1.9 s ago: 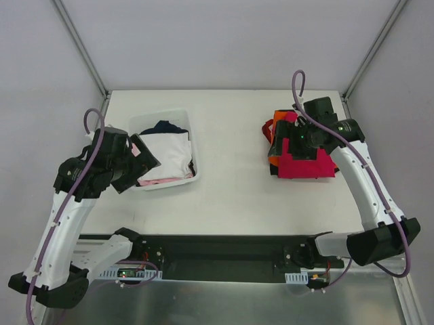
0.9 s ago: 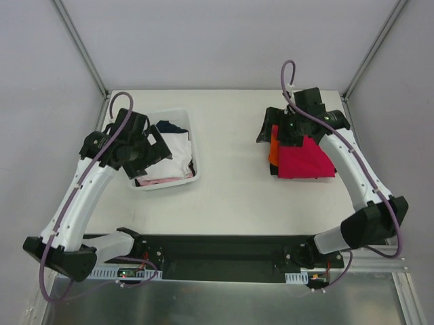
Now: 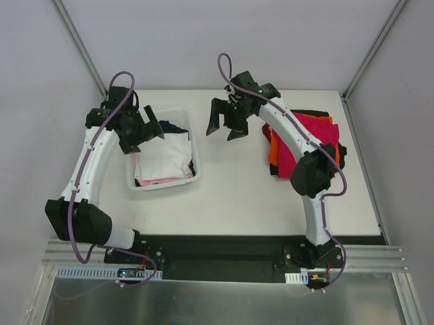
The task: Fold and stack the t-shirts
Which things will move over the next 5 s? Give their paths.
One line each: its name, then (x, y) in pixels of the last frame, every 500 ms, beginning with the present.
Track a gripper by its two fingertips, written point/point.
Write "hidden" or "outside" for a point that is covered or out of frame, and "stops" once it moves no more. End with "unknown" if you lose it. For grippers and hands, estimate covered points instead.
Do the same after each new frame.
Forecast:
stack of folded red, orange and black t-shirts: (305, 144) (305, 144) (305, 144) (305, 144) (305, 144) (304, 144) (304, 146) (314, 156) (327, 170) (343, 193) (348, 200)
robot's left gripper: (140, 149)/(163, 136) (143, 153)/(163, 138) (145, 168)/(165, 153) (146, 172)/(165, 157) (154, 169)/(174, 155) (157, 168)/(177, 155) (158, 168)/(178, 155) (158, 167)/(178, 155) (158, 166)/(178, 154) (161, 161)/(181, 149) (161, 161)/(181, 150)
robot's right gripper: (208, 134)/(228, 139) (217, 154)/(234, 158) (233, 159)/(233, 159) (284, 138)/(284, 138) (294, 128)/(294, 128) (288, 115)/(288, 115) (280, 121)/(280, 121) (293, 129)/(293, 129) (313, 141)/(313, 141) (320, 161)/(320, 161) (322, 165)/(324, 170)

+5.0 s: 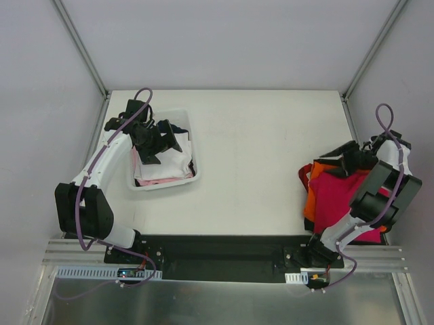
white laundry basket with clothes: (162, 150) (162, 150) (160, 150) (154, 150) (145, 151) (136, 152) (133, 153) (133, 153) (133, 153) (132, 150) (127, 130)
white t-shirt: (163, 156) (163, 156) (162, 156) (156, 156) (146, 157) (136, 158) (134, 158) (134, 158) (133, 158) (133, 156) (130, 137)
robot's left gripper: (161, 161)/(181, 150) (165, 159)/(183, 149) (161, 158)/(161, 158) (144, 157)/(145, 157) (113, 159)/(114, 159) (96, 167)/(96, 167) (97, 184)/(98, 184) (96, 194)/(97, 193) (132, 163)/(133, 162) (138, 164)/(139, 163) (137, 137)/(137, 137)
robot's right gripper: (321, 157)/(325, 171) (317, 144)/(322, 165) (273, 148)/(283, 165) (252, 150)/(265, 165) (245, 149)/(259, 164) (240, 150)/(253, 164) (237, 151)/(251, 165) (233, 153)/(247, 167) (232, 148)/(247, 162) (230, 150)/(245, 163) (232, 152)/(248, 166)

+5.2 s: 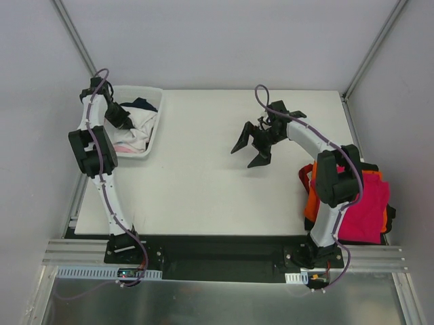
white laundry basket with clothes: (125, 122) (107, 123) (106, 123) (106, 123) (106, 123) (106, 123) (108, 119) (112, 111) (115, 105) stops
white t-shirt: (129, 129) (111, 129) (111, 130) (109, 129) (108, 129) (108, 129) (111, 125) (115, 116) (117, 110) stops
robot's left gripper: (132, 128)/(132, 128) (110, 133)/(111, 133) (116, 125)/(122, 119) (160, 145)/(176, 137) (147, 188)/(155, 184) (123, 192)/(123, 192) (119, 193)/(120, 193) (120, 158)/(120, 157) (124, 146)/(125, 144) (119, 132)/(135, 116) (117, 137)/(132, 121)
robot's right gripper: (232, 153)/(248, 166) (235, 161)/(252, 174) (230, 164)/(247, 177) (222, 164)/(238, 175) (215, 164)/(232, 175) (212, 163)/(228, 174) (211, 159)/(228, 170) (211, 159)/(228, 170) (213, 165)/(231, 176) (214, 168)/(231, 178) (218, 175)/(236, 184)

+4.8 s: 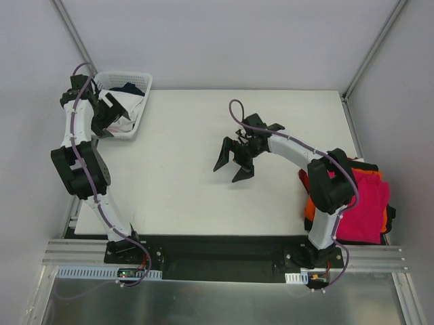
robot's left gripper: (114, 134)/(129, 118) (117, 136)/(133, 121) (128, 119)/(141, 99) (120, 129)/(129, 108) (116, 134)/(127, 114) (116, 155)/(130, 137) (98, 133)/(115, 114) (116, 112)/(116, 112) (121, 123)/(121, 122) (107, 125)/(107, 125) (103, 127)/(115, 110)
robot's right gripper: (214, 170)/(232, 181) (220, 177)/(238, 186) (224, 172)/(242, 179) (232, 169)/(249, 178) (231, 167)/(249, 177) (223, 166)/(240, 176) (215, 166)/(232, 175) (216, 170)/(234, 179) (216, 166)/(235, 174) (221, 169)/(240, 177) (221, 171)/(240, 180)

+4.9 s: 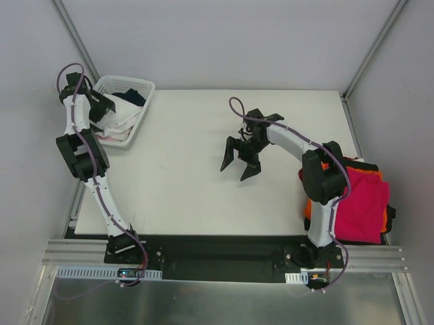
white t-shirt: (117, 117) (117, 118) (117, 118) (117, 118) (117, 118) (117, 118) (142, 129) (157, 146) (171, 163) stops
robot's left gripper: (102, 129)/(114, 112) (121, 130)/(134, 115) (110, 137)/(126, 123) (106, 135)/(120, 123) (117, 136)/(121, 133) (120, 119)/(121, 118) (168, 112)/(170, 110) (183, 142)/(186, 141) (183, 161)/(196, 157) (140, 167)/(155, 161) (141, 180)/(155, 174)
robot's right gripper: (221, 171)/(240, 180) (216, 177)/(235, 185) (216, 176)/(234, 184) (218, 174)/(237, 181) (219, 173)/(238, 181) (217, 171)/(236, 179) (214, 168)/(232, 176) (212, 162)/(229, 170) (212, 155)/(229, 164) (201, 173)/(218, 180) (199, 184)/(212, 188)

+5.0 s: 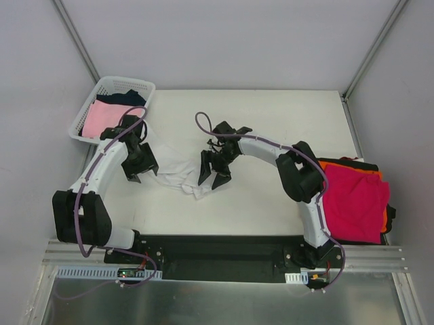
white t-shirt: (172, 165) (172, 165) (178, 161) (188, 152) (202, 143) (221, 152) (224, 153) stops
robot's left gripper: (141, 180)/(155, 174) (139, 183)/(154, 176) (139, 184)/(154, 177) (140, 184)/(155, 177) (143, 184)/(158, 177) (142, 184)/(158, 177) (156, 167)/(176, 155) (167, 145)/(185, 133) (165, 134)/(182, 123) (170, 127)/(184, 116) (182, 129)/(191, 121)
robot's right gripper: (199, 185)/(212, 188) (204, 189)/(207, 190) (204, 177)/(204, 177) (229, 130)/(230, 130) (259, 128)/(259, 128) (261, 135)/(261, 135) (263, 138)/(264, 138) (252, 138)/(270, 147) (245, 140)/(262, 148) (240, 145)/(256, 152) (238, 146)/(254, 153)

